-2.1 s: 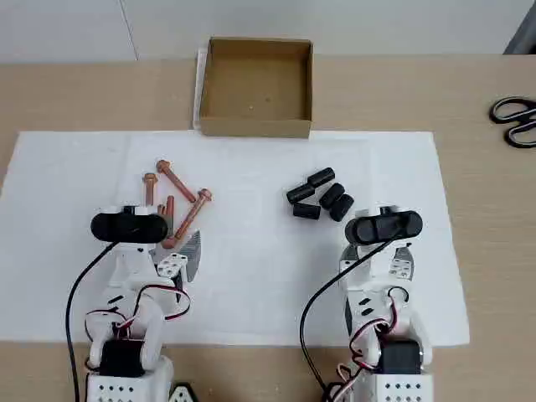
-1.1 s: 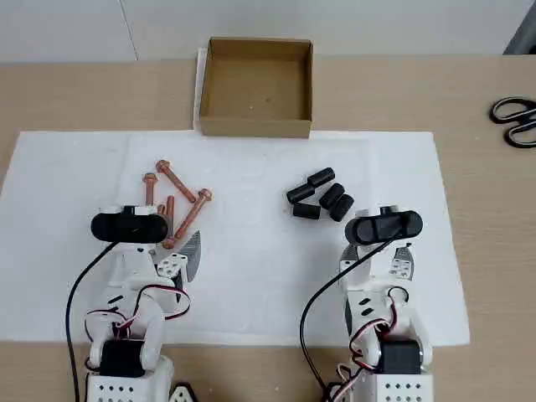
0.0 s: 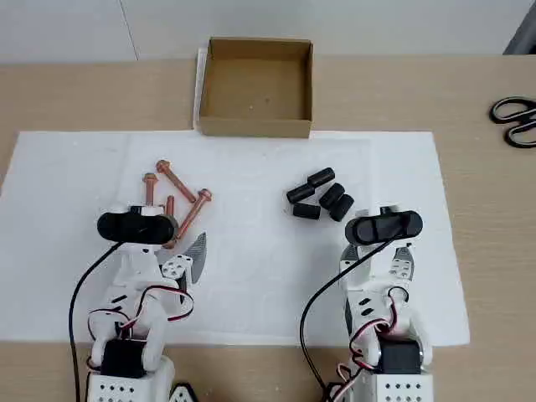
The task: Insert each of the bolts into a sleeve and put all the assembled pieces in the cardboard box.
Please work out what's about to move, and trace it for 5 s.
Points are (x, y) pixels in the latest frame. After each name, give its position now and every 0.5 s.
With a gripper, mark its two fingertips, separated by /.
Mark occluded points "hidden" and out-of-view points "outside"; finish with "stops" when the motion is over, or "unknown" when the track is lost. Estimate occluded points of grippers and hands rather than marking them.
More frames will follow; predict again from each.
left gripper: (173, 218)/(205, 232) (175, 219)/(207, 233) (142, 213)/(179, 224) (93, 204)/(137, 212) (108, 217)/(154, 216) (122, 220)/(164, 218) stops
right gripper: (356, 229)/(397, 229) (356, 229)/(397, 229) (380, 214)/(428, 215) (416, 191)/(474, 194) (353, 188)/(397, 190) (323, 191)/(356, 196) (320, 194)/(351, 204) (321, 195)/(351, 207) (331, 196)/(360, 209) (332, 199)/(356, 210) (340, 203)/(362, 211)

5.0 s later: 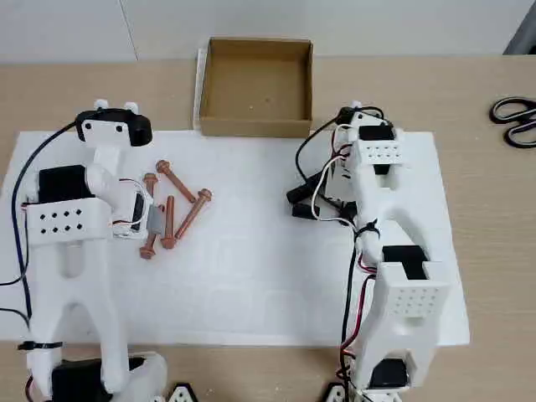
copper bolt: (149, 199) (149, 199) (149, 199) (149, 199) (149, 199) (149, 199) (149, 199) (149, 199) (149, 199) (145, 198) (121, 160)
black sleeve: (348, 212) (358, 218) (358, 221) (359, 221) (362, 219) (369, 208) (371, 204) (371, 205) (370, 211) (370, 214) (374, 203)
left gripper: (123, 220)/(164, 219) (123, 220)/(164, 219) (123, 221)/(164, 220) (123, 221)/(164, 220) (123, 220)/(164, 219) (123, 212)/(163, 210) (128, 195)/(165, 191) (130, 194)/(160, 191) (134, 192)/(160, 188) (139, 188)/(152, 185) (111, 147)/(126, 144)
right gripper: (340, 203)/(362, 211) (349, 210)/(369, 215) (348, 214)/(367, 215) (350, 214)/(368, 215) (352, 212)/(371, 212) (359, 201)/(378, 200) (361, 198)/(380, 197) (361, 199)/(380, 198) (360, 204)/(379, 203) (360, 207)/(379, 206) (364, 197)/(384, 196)

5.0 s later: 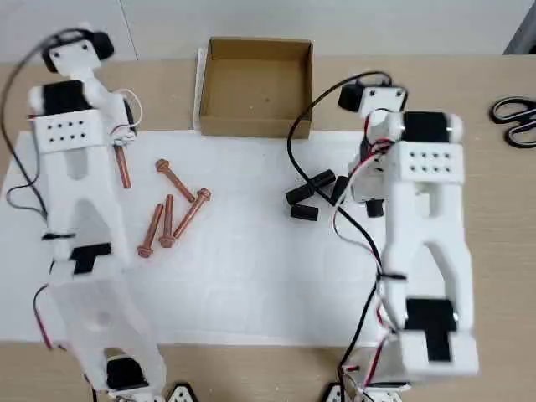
copper bolt: (121, 160) (142, 173) (178, 170) (222, 164) (257, 170) (266, 178) (268, 185) (269, 189) (273, 198) (273, 211) (273, 223)
left gripper: (111, 147)/(126, 144) (134, 166)/(149, 166) (170, 165)/(187, 165) (213, 159)/(232, 159) (247, 165)/(267, 166) (258, 172)/(276, 174) (259, 178)/(278, 181) (260, 183)/(279, 186) (264, 194)/(283, 197) (263, 207)/(282, 211) (264, 220)/(282, 226)
right gripper: (364, 197)/(384, 196) (355, 215)/(375, 211) (329, 228)/(348, 222) (296, 234)/(315, 226) (276, 234)/(294, 224) (276, 233)/(295, 224) (273, 238)/(292, 229) stops

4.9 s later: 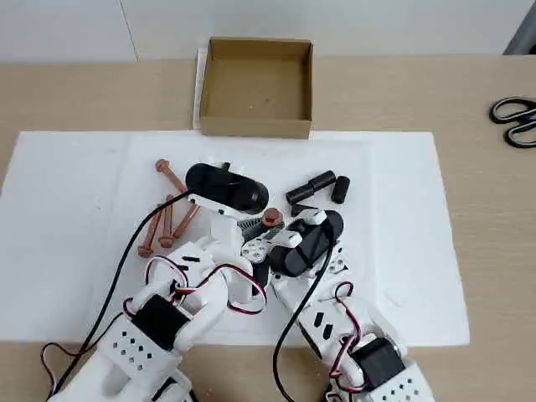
copper bolt: (272, 220) (277, 234) (277, 234) (293, 227) hidden hidden hidden hidden (247, 113) stops
left gripper: (263, 218)/(281, 223) (269, 229)/(285, 237) (217, 201)/(265, 207) (127, 217)/(170, 220) (111, 233)/(153, 233) stops
right gripper: (270, 240)/(288, 230) (271, 239)/(289, 229) (268, 238)/(287, 229) (295, 180)/(313, 172) (300, 92)/(318, 86) (273, 64)/(288, 58) (256, 69)/(281, 62) (253, 68)/(282, 60) (268, 47)/(300, 39) (301, 66)/(340, 59) (339, 135)/(385, 133)

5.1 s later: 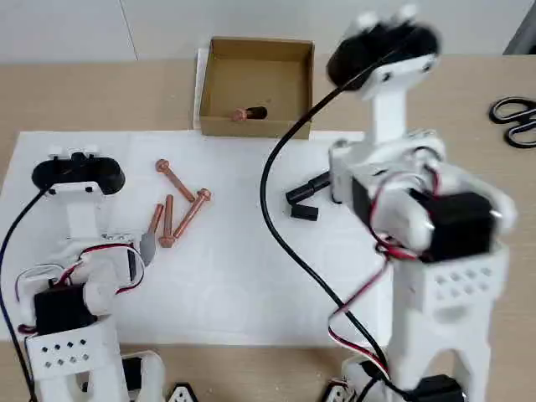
black sleeve: (340, 189) (340, 189) (340, 189) (340, 190) (341, 191) (343, 198) (346, 207) (348, 214) (350, 215) (352, 216) (362, 180)
right gripper: (347, 151)/(394, 150) (334, 166)/(373, 171) (328, 169)/(360, 178) (328, 174)/(357, 186) (329, 180)/(356, 192) (332, 188)/(357, 198) (336, 197)/(358, 203) (339, 205)/(359, 208) (341, 207)/(360, 209) (343, 209)/(361, 209) (352, 173)/(372, 173)

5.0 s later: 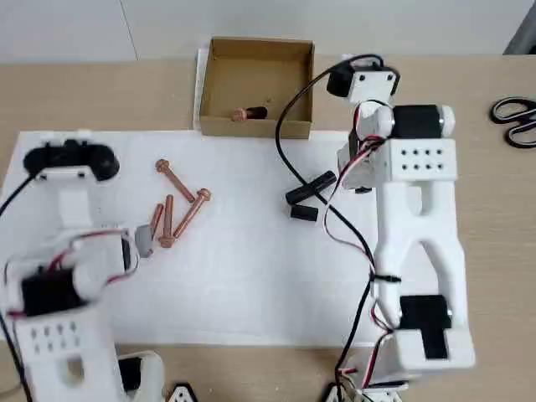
copper bolt: (175, 180) (175, 180) (175, 180) (171, 183) (166, 188) (166, 190) (178, 179) (186, 170) (184, 173) (187, 190) (198, 192)
copper bolt: (168, 223) (168, 223) (168, 223) (168, 223) (163, 223) (155, 224) (151, 224) hidden hidden hidden hidden
copper bolt: (152, 231) (152, 231) (152, 231) (152, 231) (149, 231) (144, 230) (139, 229) hidden hidden hidden hidden
black sleeve: (362, 180) (360, 192) (360, 192) (360, 192) (360, 192) (360, 192) (360, 192) (368, 199) (380, 210) (335, 223) (298, 232)
left gripper: (107, 230)/(150, 229) (130, 193)/(172, 183) (147, 190)/(182, 175) (152, 187)/(177, 174) (153, 186)/(168, 179) (155, 186)/(167, 180) (167, 170)/(180, 166) (174, 157)/(189, 153) (169, 159)/(187, 155) (171, 177)/(189, 174) (183, 180)/(200, 178)
right gripper: (352, 173)/(372, 173) (350, 185)/(370, 184) (350, 185)/(370, 184) (350, 185)/(370, 184) (350, 185)/(370, 184) (350, 185)/(370, 184) (350, 185)/(370, 184) (357, 196)/(379, 195) (368, 215)/(393, 213) (324, 227)/(347, 221) (287, 237)/(308, 229)

